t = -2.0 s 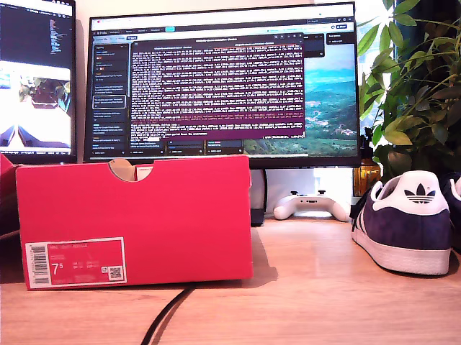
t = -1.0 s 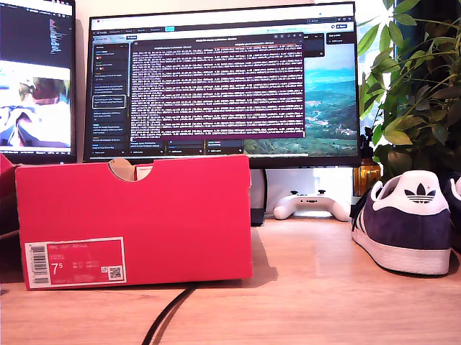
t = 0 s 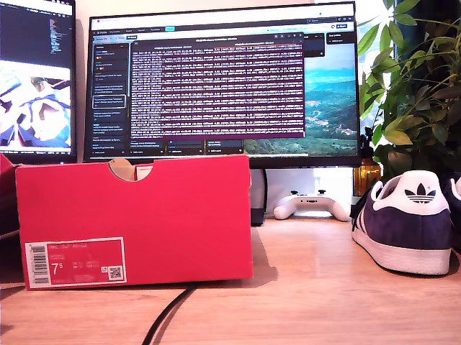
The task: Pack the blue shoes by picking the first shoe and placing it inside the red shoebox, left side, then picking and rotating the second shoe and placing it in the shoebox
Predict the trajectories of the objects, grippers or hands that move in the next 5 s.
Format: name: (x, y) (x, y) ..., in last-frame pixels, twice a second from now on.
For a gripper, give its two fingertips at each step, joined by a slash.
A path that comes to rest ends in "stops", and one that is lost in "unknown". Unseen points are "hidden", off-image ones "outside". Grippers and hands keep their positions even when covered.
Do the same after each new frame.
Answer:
blue sneaker with white stripes: (403, 224) (403, 224) (403, 224) (403, 224) (404, 225) (404, 225) (399, 213) (321, 124) (256, 83) (207, 107) (156, 113)
right gripper: outside outside (384, 130)/(400, 132) (367, 159)/(405, 162) (368, 187)/(397, 188) (368, 215)/(390, 213) (364, 223)/(380, 219) (288, 129)/(304, 128) (223, 78)/(240, 79) (177, 91)/(193, 94) (122, 100)/(138, 102)

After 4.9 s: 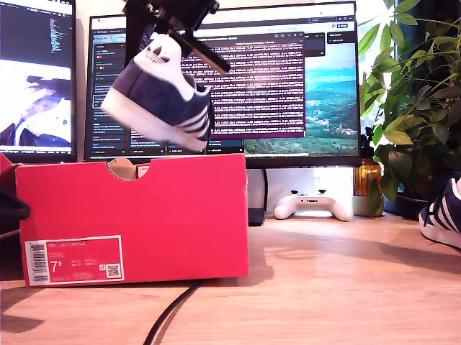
blue sneaker with white stripes: (160, 98) (138, 172) (133, 200) hidden hidden hidden hidden hidden hidden hidden hidden
right gripper: (125, 83)/(142, 86) (107, 165)/(122, 167) (91, 191)/(108, 193) (81, 193)/(107, 200) (102, 166)/(132, 175) (142, 128)/(168, 139) (194, 114)/(224, 121) (253, 46)/(276, 49) (278, 59)/(300, 63) (307, 62)/(331, 64) (328, 53)/(354, 52)

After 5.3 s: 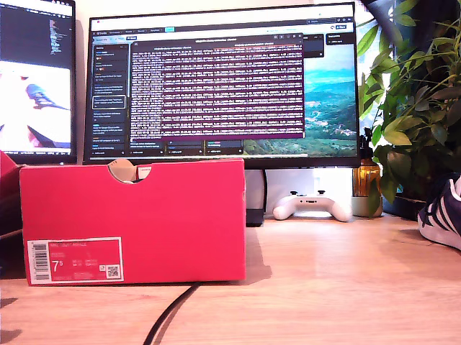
blue sneaker with white stripes: (452, 216) (452, 216) (452, 216) (452, 216) (452, 216) (453, 215) (456, 212) (440, 187) (384, 86) (321, 44) (259, 47)
right gripper: outside outside outside outside outside outside outside outside (443, 65)/(452, 67) (434, 18)/(444, 20) outside

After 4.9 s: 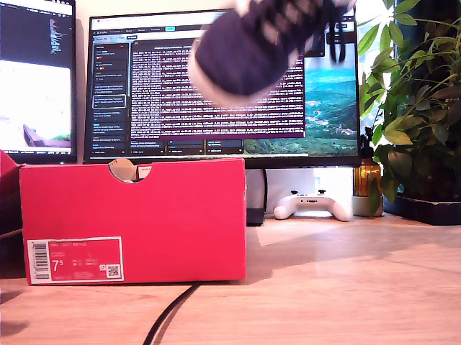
blue sneaker with white stripes: (265, 40) (233, 75) (215, 105) (209, 114) (206, 164) (201, 185) (189, 214) hidden hidden hidden hidden
right gripper: outside (279, 23)/(290, 29) (249, 58)/(259, 63) (235, 72)/(245, 77) (219, 138)/(230, 143) (206, 158)/(217, 162) (188, 168)/(200, 171) (205, 150)/(214, 152) (224, 104)/(228, 104) (293, 127)/(297, 127) (337, 121)/(341, 121)

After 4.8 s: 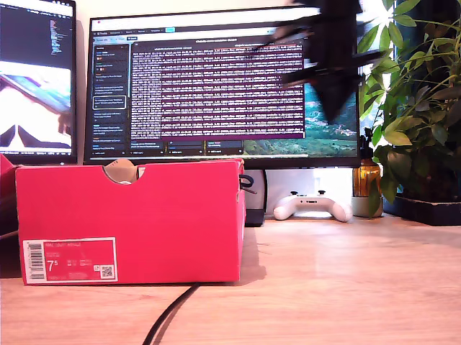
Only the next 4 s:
right gripper: (328, 122)/(332, 122) (352, 113)/(356, 113) (362, 91)/(367, 91) outside outside outside outside outside outside

